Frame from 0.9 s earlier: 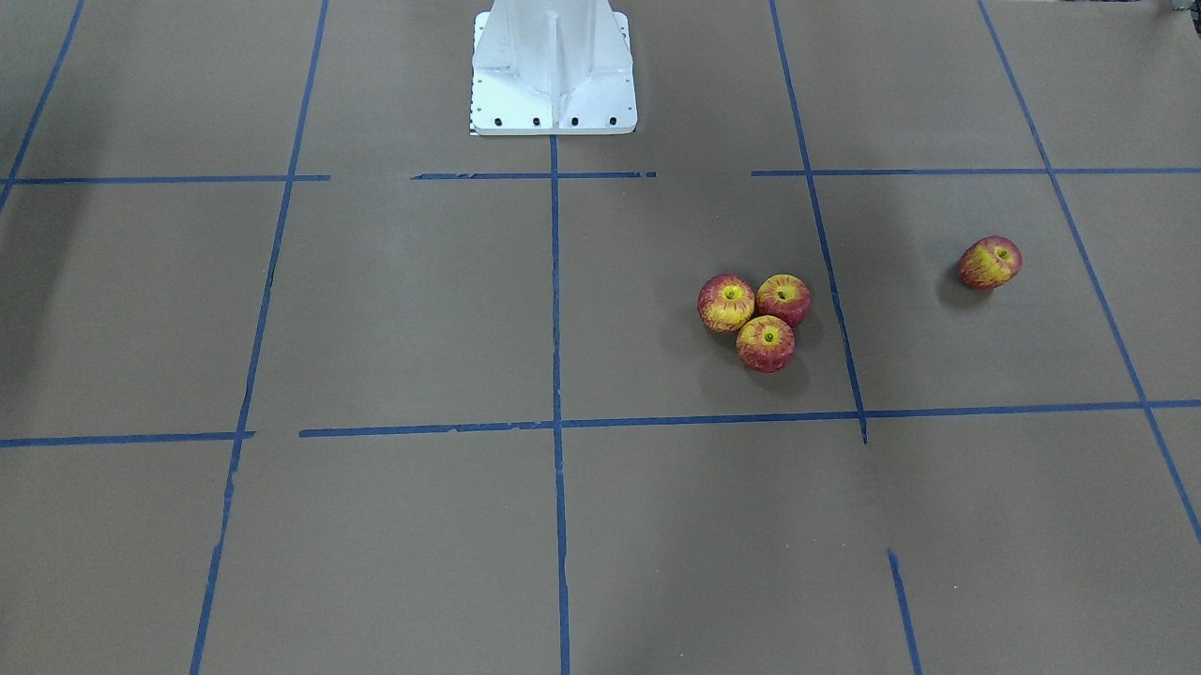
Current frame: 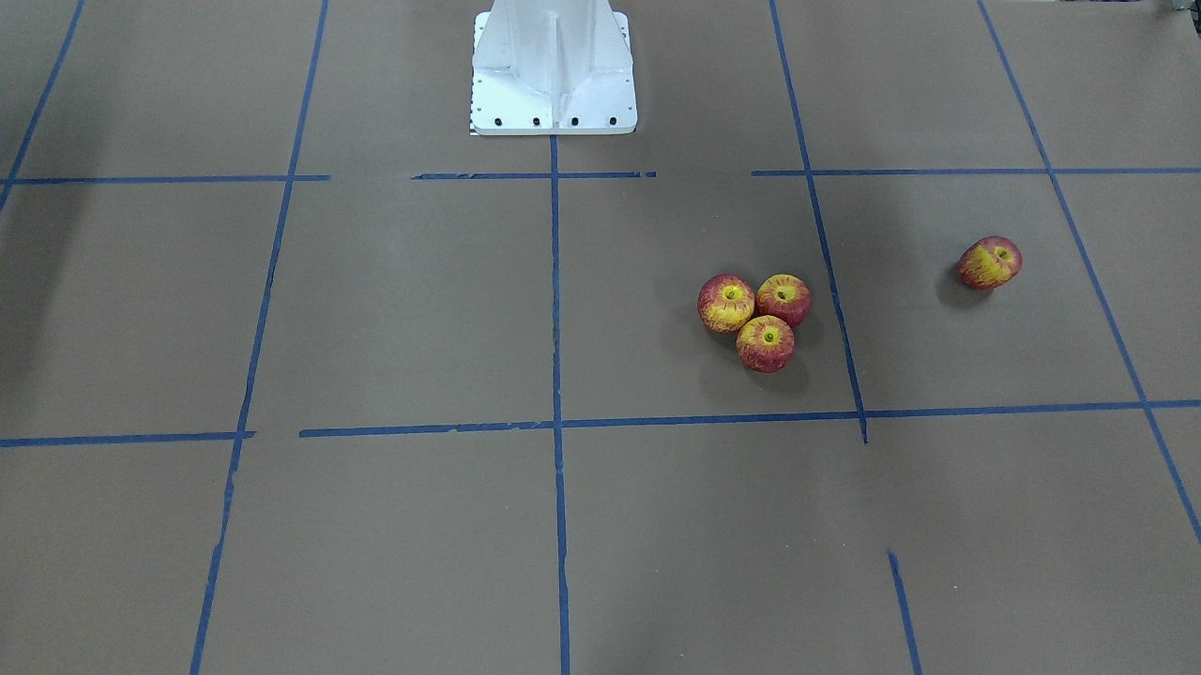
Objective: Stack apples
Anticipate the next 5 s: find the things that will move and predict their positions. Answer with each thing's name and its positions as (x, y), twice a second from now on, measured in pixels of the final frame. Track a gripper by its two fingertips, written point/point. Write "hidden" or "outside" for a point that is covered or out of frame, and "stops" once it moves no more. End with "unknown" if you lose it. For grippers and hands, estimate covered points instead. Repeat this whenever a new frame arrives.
red and yellow apple: (989, 263) (989, 263) (989, 263) (989, 263) (989, 263) (959, 258) (930, 254) (826, 270) (767, 282) stops
robot's left gripper: outside (1170, 271)/(1099, 263) (1049, 249)/(990, 246) (1030, 251)/(972, 249) (1019, 258)/(962, 256) (1000, 264)/(954, 261) (945, 254)/(900, 248) (812, 274)/(763, 273) (776, 283)/(727, 282) stops

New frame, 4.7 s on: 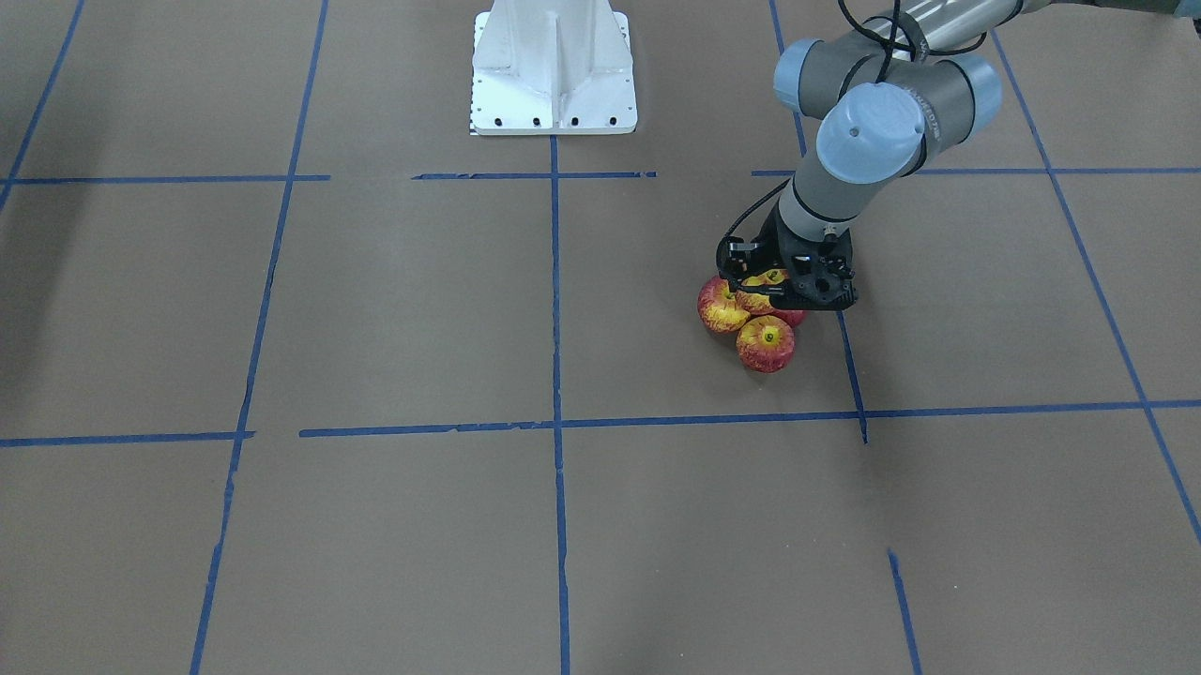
robot's left gripper: (780, 288)/(731, 287) (781, 288)/(733, 287) (792, 285)/(729, 284) (832, 280)/(763, 280) (1053, 241)/(968, 235) outside/(1195, 215) outside outside outside outside outside

